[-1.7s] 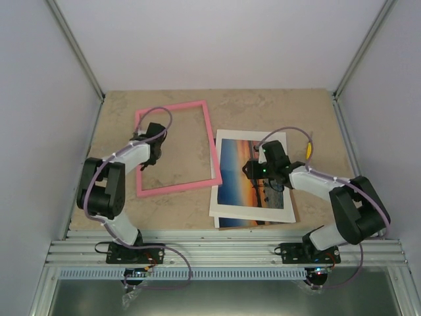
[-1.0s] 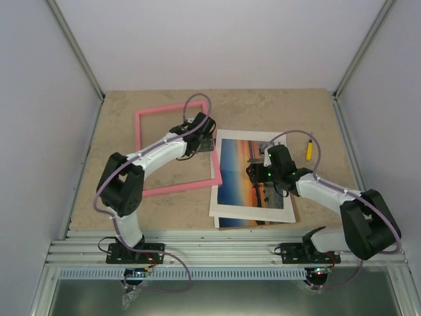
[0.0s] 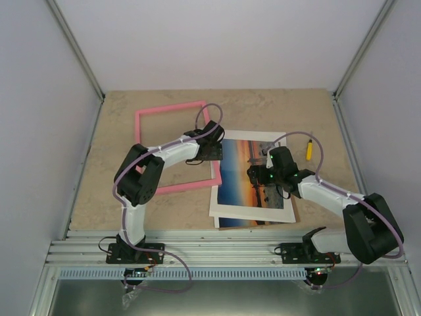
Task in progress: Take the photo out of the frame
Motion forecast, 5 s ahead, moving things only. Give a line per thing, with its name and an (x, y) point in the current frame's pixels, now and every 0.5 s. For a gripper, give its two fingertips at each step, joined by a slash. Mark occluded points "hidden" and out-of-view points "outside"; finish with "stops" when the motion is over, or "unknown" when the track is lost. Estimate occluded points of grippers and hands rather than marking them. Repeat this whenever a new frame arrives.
pink picture frame: (175, 147) (157, 146) (145, 144) stops
white mat border: (252, 174) (252, 174) (252, 174) (252, 174) (252, 174) (252, 174) (248, 170) stops
sunset photo: (249, 180) (249, 180) (249, 180) (249, 180) (249, 180) (249, 180) (245, 175) stops
brown backing board: (251, 181) (251, 181) (251, 181) (251, 181) (251, 181) (251, 181) (246, 176) stops
robot's left gripper: (194, 155)/(216, 154) (173, 159)/(194, 157) (160, 159)/(182, 154) (186, 170)/(208, 166) (199, 185)/(221, 181) (207, 184)/(227, 180) (208, 173)/(226, 166) (196, 170)/(215, 164) (198, 192)/(216, 186) (204, 199)/(218, 195) (203, 202)/(216, 198)
robot's right gripper: (248, 172)/(269, 170) (248, 172)/(269, 170) (252, 170)/(274, 169) (265, 166)/(286, 169) (271, 176)/(292, 182) (272, 179)/(293, 186) (266, 173)/(285, 179) (267, 168)/(287, 174) stops

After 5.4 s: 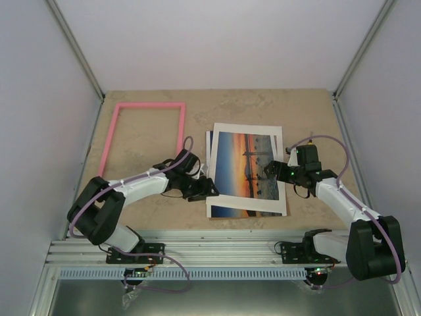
white mat border: (247, 167) (255, 161) (261, 158) stops
robot's left gripper: (207, 198)/(219, 194) (221, 195)/(233, 193) (232, 191)/(246, 190) (208, 192)/(224, 189) (202, 200)/(217, 193) (207, 198)/(220, 192) (211, 191)/(223, 186) (215, 187)/(223, 182) (214, 182)/(219, 178) (214, 179)/(217, 177) (215, 174)/(215, 174)
robot's right gripper: (265, 169)/(284, 174) (264, 169)/(284, 174) (264, 169)/(283, 174) (255, 172)/(274, 174) (248, 175)/(266, 175) stops

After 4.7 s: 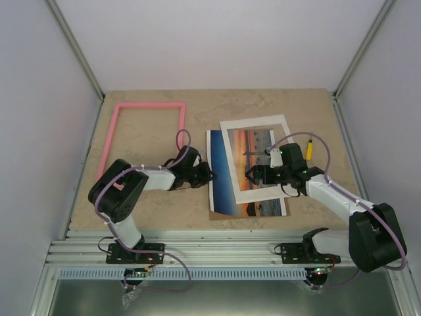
sunset photo: (243, 172) (235, 169) (211, 161) (190, 144) (197, 130) (216, 135) (226, 150) (233, 165) (240, 180) (241, 183) (240, 184)
robot's left gripper: (216, 176)/(216, 176) (211, 169)/(211, 169) (188, 161)/(188, 161) (169, 144)/(169, 144) (185, 131)/(185, 131) (201, 136)/(201, 136) (209, 158)/(209, 158) (219, 168)/(219, 168) (224, 172)/(224, 172) (221, 165)/(221, 165) (219, 154)/(220, 156)
robot's right gripper: (246, 175)/(264, 174) (246, 173)/(263, 172) (244, 169)/(262, 167) (242, 157)/(260, 152) (247, 142)/(265, 127) (254, 144)/(272, 121) (260, 150)/(279, 126) (264, 148)/(286, 125) (264, 149)/(286, 126) (263, 154)/(284, 133) (259, 161)/(280, 148)

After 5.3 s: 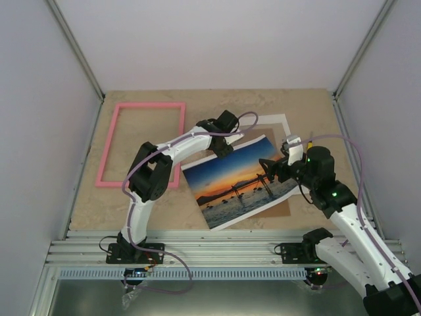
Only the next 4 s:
robot's left gripper: (219, 145)/(225, 152) (200, 132)/(219, 142) (176, 159)/(199, 159) (155, 146)/(181, 147) (151, 144)/(177, 144) (151, 143)/(177, 143) (151, 143)/(177, 142) (139, 138)/(165, 132) (84, 130)/(112, 119)
robot's right gripper: (260, 160)/(281, 150) (259, 160)/(281, 152) (267, 158)/(285, 157) (277, 162)/(288, 162) (283, 161)/(284, 161) (290, 167)/(290, 167) (288, 171)/(290, 172) (291, 159)/(306, 165) (325, 129)/(356, 133)

